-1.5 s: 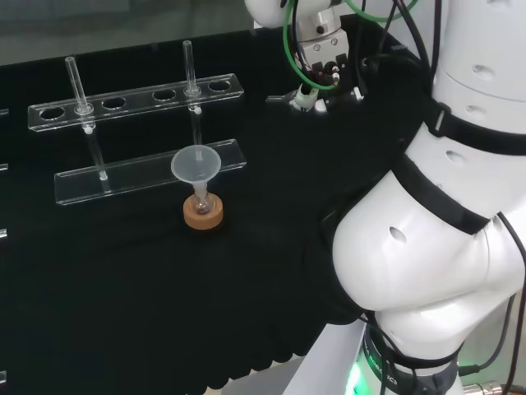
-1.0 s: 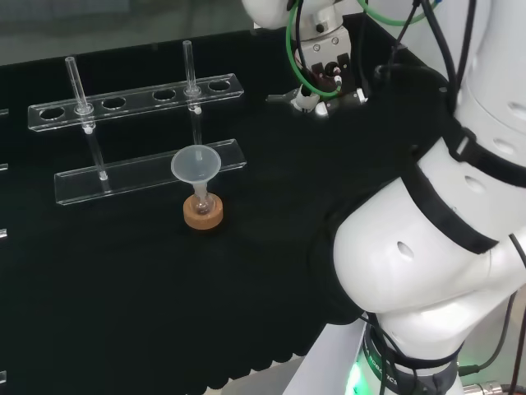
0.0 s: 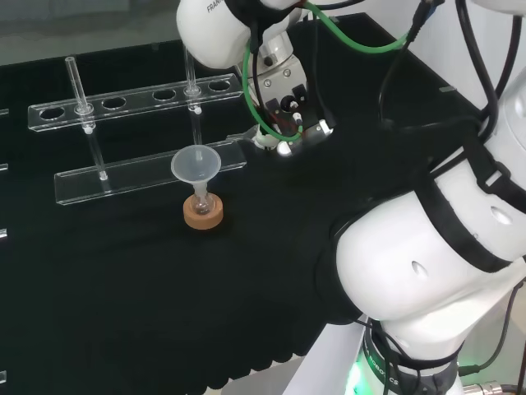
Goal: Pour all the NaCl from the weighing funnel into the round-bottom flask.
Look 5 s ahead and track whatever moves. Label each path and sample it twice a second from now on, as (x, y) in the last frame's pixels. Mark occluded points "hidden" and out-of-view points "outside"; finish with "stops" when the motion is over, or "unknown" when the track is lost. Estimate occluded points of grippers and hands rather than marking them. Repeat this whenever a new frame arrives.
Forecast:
clear glass weighing funnel: (250, 136) (245, 138) (239, 140) (234, 142) (232, 142) (230, 143) (228, 143) (225, 144) (222, 144) stops
robot's hand: (274, 147) (265, 147) (260, 149) (260, 148) (257, 146) (257, 147) (257, 146) (253, 145) stops

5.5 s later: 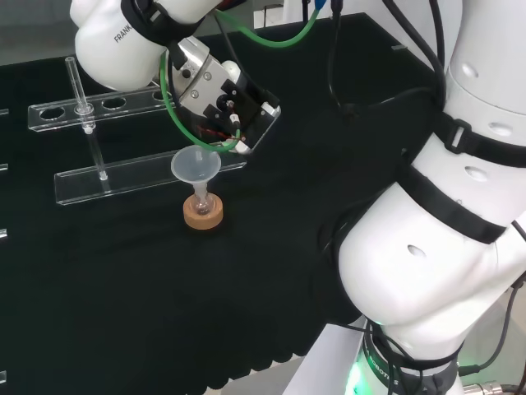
clear glass weighing funnel: (219, 146) (215, 130) (214, 137) (216, 145) (213, 143) (208, 151) (205, 154) hidden hidden hidden hidden
robot's hand: (252, 143) (245, 125) (250, 125) (253, 137) (246, 129) (239, 139) (238, 138) (233, 137) (234, 132) (237, 128) (237, 124)

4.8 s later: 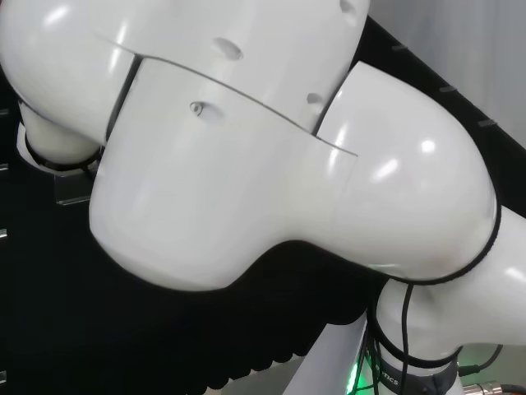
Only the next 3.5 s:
robot's hand: (237, 126) (235, 121) (232, 118) (232, 115) (232, 115) (235, 114) (242, 108) (254, 96)

